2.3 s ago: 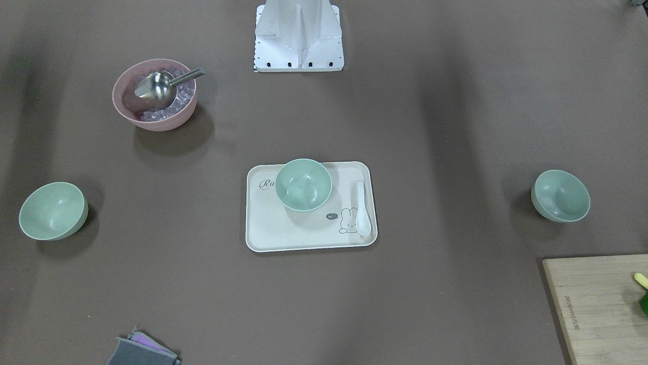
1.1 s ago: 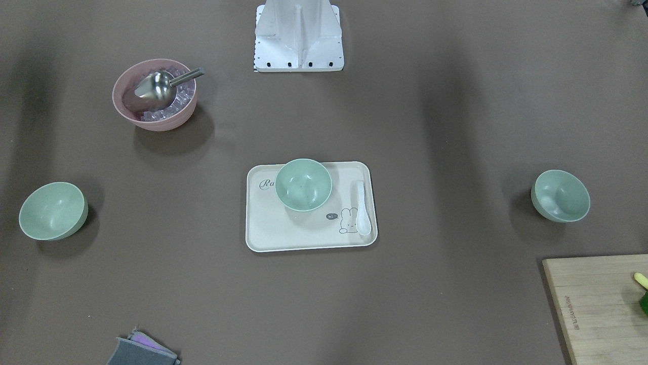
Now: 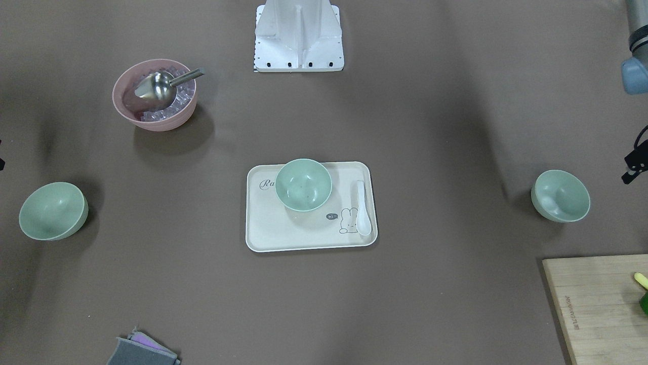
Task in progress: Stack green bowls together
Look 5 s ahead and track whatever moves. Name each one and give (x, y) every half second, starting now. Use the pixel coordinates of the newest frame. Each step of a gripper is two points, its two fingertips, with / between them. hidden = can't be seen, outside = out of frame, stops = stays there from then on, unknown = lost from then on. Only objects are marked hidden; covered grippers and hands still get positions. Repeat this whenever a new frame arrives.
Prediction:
green bowl: (561, 196) (561, 196) (561, 196) (560, 196) (537, 194) (512, 192) (459, 189) (391, 185) (322, 180) (307, 179) (306, 180)
robot's left gripper: outside/(625, 182) (630, 199)/(596, 196) (604, 200)/(581, 197) (589, 200)/(580, 198) (583, 200)/(582, 200) (558, 198)/(557, 198) (469, 185)/(468, 185) (375, 176)/(373, 176) (341, 175)/(340, 175) stops

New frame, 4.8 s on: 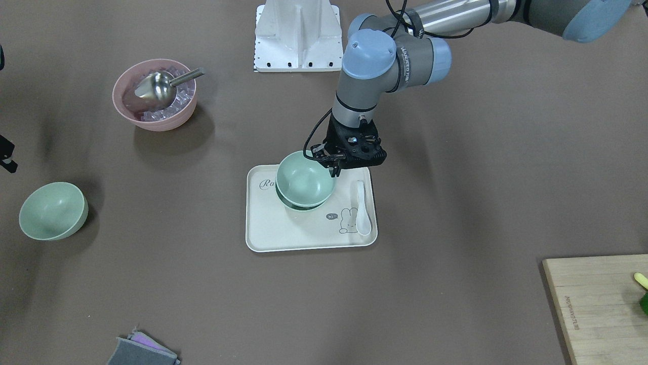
robot's left gripper: (336, 173)/(335, 174) (337, 176)/(336, 176) (336, 174)/(334, 174) (334, 175)/(332, 175) (334, 177)/(332, 177) (334, 178)/(332, 178) (334, 177)/(326, 177) (367, 166)/(332, 166) (486, 161)/(446, 157) outside/(612, 145) outside

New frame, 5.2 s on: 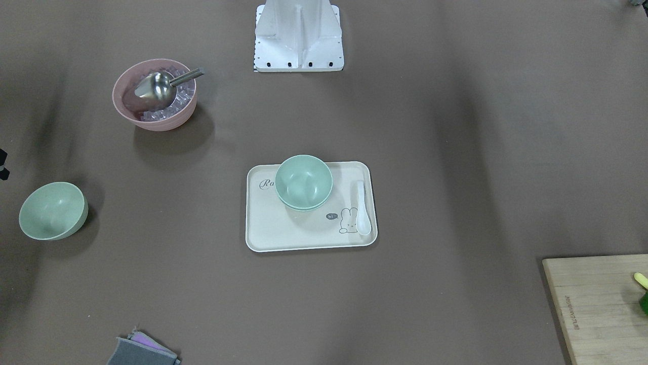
green bowl: (54, 211) (54, 211) (54, 211) (54, 211) (54, 208) (55, 206) (59, 209) (66, 215) (142, 205) (223, 194) (266, 186)
robot's right gripper: (6, 178)/outside (5, 194)/outside (26, 210)/outside (31, 211)/(5, 214) (33, 210)/(11, 213) (28, 211)/(25, 211) (34, 211)/(32, 211) (36, 221)/(34, 221) (99, 227)/(97, 227) (191, 199)/(189, 199) (257, 176)/(255, 176)

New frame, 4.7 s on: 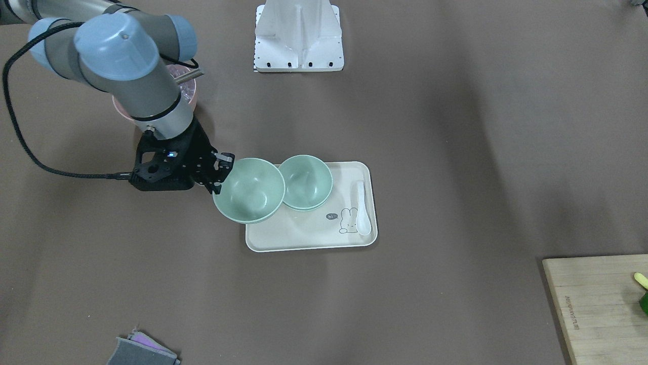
green bowl: (249, 191) (275, 184) (300, 177) stops
robot's right gripper: (218, 191)/(216, 191) (269, 173)/(267, 173) (278, 173)/(276, 173) (281, 179)/(279, 179) (277, 180)/(275, 180) (277, 179)/(276, 179) (285, 179)/(268, 180) (285, 187)/(246, 188) (229, 213)/(186, 216) (111, 225)/(62, 232) (2, 181)/outside

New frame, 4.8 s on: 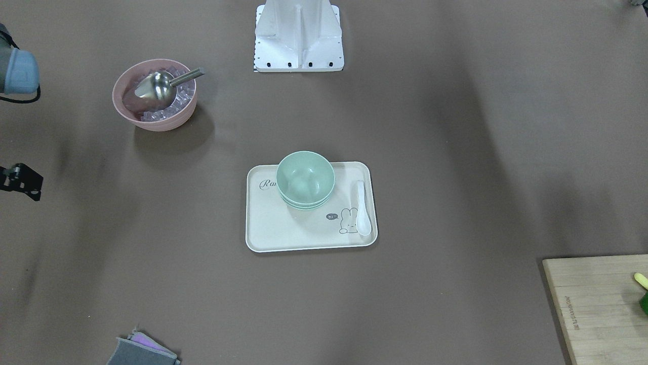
robot's right gripper: (39, 199)/outside outside outside outside outside stops

